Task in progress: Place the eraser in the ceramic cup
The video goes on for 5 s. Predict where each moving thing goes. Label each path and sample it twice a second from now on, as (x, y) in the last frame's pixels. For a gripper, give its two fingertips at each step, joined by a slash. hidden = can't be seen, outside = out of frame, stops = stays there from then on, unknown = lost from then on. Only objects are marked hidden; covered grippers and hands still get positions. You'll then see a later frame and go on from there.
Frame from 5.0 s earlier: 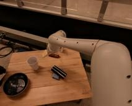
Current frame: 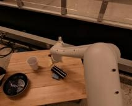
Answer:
black and white striped eraser: (59, 72) (59, 71) (58, 70) (58, 69) (57, 67) (57, 66) (57, 65) (56, 64) (56, 63) (55, 62) (55, 61)
robot's right gripper: (49, 66)/(61, 62) (52, 69)/(63, 64) (51, 69)/(62, 64) (50, 69)/(62, 65) (56, 69)/(60, 67) (57, 68)/(58, 68) (57, 68)/(58, 67) (57, 67)/(58, 67) (55, 62)/(56, 62) (53, 55)/(54, 55) (49, 53)/(50, 53)

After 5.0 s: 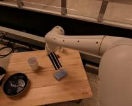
black and white striped eraser: (55, 61) (52, 60) (50, 60) (47, 60) (45, 60) (42, 59) (40, 59) (38, 59) (35, 59) (33, 59) (30, 58)
robot's right gripper: (49, 53)/(50, 53) (46, 51)/(48, 51) (43, 50)/(44, 50) (40, 49)/(41, 48) (37, 49)/(38, 49) (34, 50)/(35, 49) (30, 53)/(31, 52) (26, 47)/(27, 46) (24, 45)/(25, 44) (23, 48)/(24, 48) (23, 51)/(24, 50)

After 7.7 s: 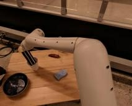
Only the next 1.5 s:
robot's right gripper: (22, 50)/(23, 49) (22, 48)/(23, 48) (20, 50)/(23, 48) (18, 52)/(25, 48)

